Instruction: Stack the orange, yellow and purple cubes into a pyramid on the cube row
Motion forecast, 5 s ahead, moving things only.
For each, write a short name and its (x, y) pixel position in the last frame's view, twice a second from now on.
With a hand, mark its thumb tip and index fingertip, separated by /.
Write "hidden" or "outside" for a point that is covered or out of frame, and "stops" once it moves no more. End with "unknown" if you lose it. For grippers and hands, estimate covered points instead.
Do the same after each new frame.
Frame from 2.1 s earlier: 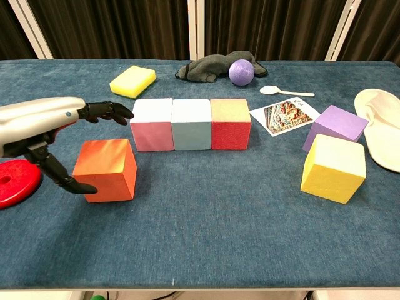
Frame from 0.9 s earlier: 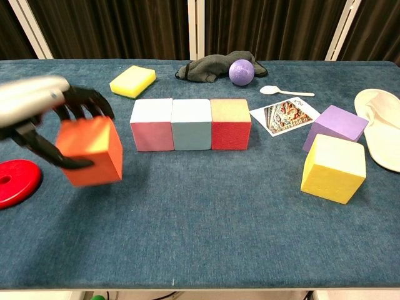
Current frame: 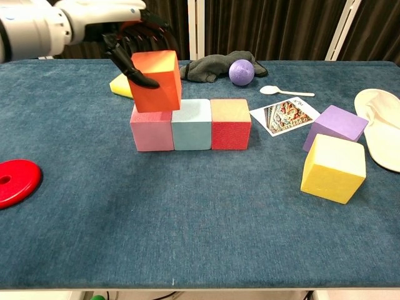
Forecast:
orange cube: (154, 81) (169, 89) (170, 90) (171, 91) (170, 91) (169, 91) (171, 92) stops
left robot hand: (159, 86)/(178, 51) (175, 94)/(191, 62) (176, 95)/(193, 63) (177, 95)/(191, 64) (176, 95)/(191, 64) (175, 96)/(192, 64) (177, 98)/(194, 67) (180, 97)/(195, 66) (180, 95)/(197, 65) (182, 94)/(199, 64) (182, 94)/(197, 67)

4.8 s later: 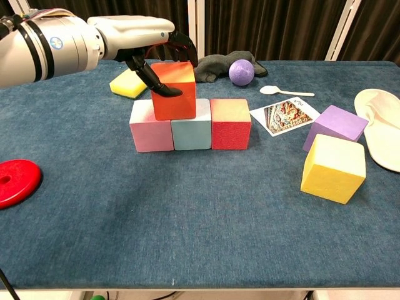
yellow cube: (334, 168) (334, 168) (334, 168) (334, 168) (334, 168) (334, 168) (334, 169) (326, 147) (306, 105) (272, 80) (243, 76)
left robot hand: (182, 93)/(196, 66) (183, 95)/(198, 68) (183, 96)/(199, 69) (182, 94)/(201, 59) (141, 51)/(150, 11) (72, 19)/(80, 0) (39, 25)/(46, 0) outside outside outside outside
right robot hand: outside outside outside outside outside (389, 162)/(321, 120) (369, 168)/(315, 137) (360, 149)/(312, 113) (331, 111)/(308, 72) (287, 85)/(279, 49) (252, 79)/(246, 47)

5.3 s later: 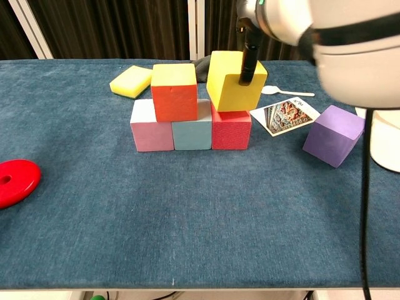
yellow cube: (236, 81) (232, 86) (234, 89) (234, 90) (234, 90) (234, 85) (232, 82) (225, 86) (221, 88) (218, 90) (217, 91)
right robot hand: (244, 84)/(239, 52) (238, 87)/(234, 58) (238, 89)/(227, 32) (249, 90)/(223, 32) (262, 92)/(221, 40) (255, 91)/(228, 57) (250, 90)/(230, 54) (241, 94)/(226, 59) (235, 96)/(222, 62) (233, 97)/(220, 63) (231, 99)/(216, 64)

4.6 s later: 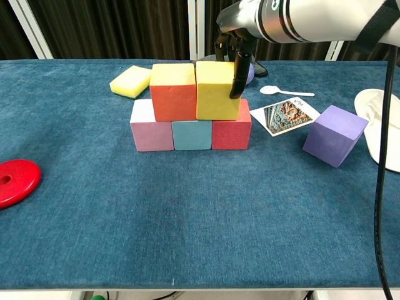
purple cube: (335, 136) (335, 136) (335, 136) (335, 136) (335, 136) (335, 136) (334, 131) (330, 88) (291, 31) (229, 32) (206, 42)
right robot hand: (233, 97)/(219, 63) (231, 99)/(216, 64) (233, 100)/(213, 59) (248, 89)/(221, 33) (337, 101)/(289, 46) (361, 123)/(306, 79) (359, 135)/(310, 101) (350, 98)/(315, 62) (309, 44)/(279, 2) (242, 42)/(216, 0) (217, 54)/(190, 7)

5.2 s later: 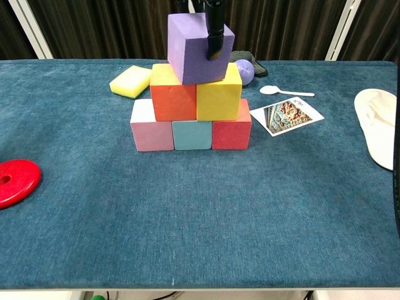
purple cube: (200, 47) (193, 51) (193, 51) (193, 51) (194, 50) (198, 28) (188, 44) (192, 48) (193, 49) stops
right robot hand: (211, 59)/(182, 14) (213, 54)/(189, 8) (225, 46)/(183, 0) (221, 60)/(175, 19) (217, 61)/(171, 22) (216, 44)/(178, 0) (203, 61)/(174, 13) (207, 65)/(180, 16) (208, 66)/(181, 18) (207, 68)/(180, 20) (208, 69)/(175, 16)

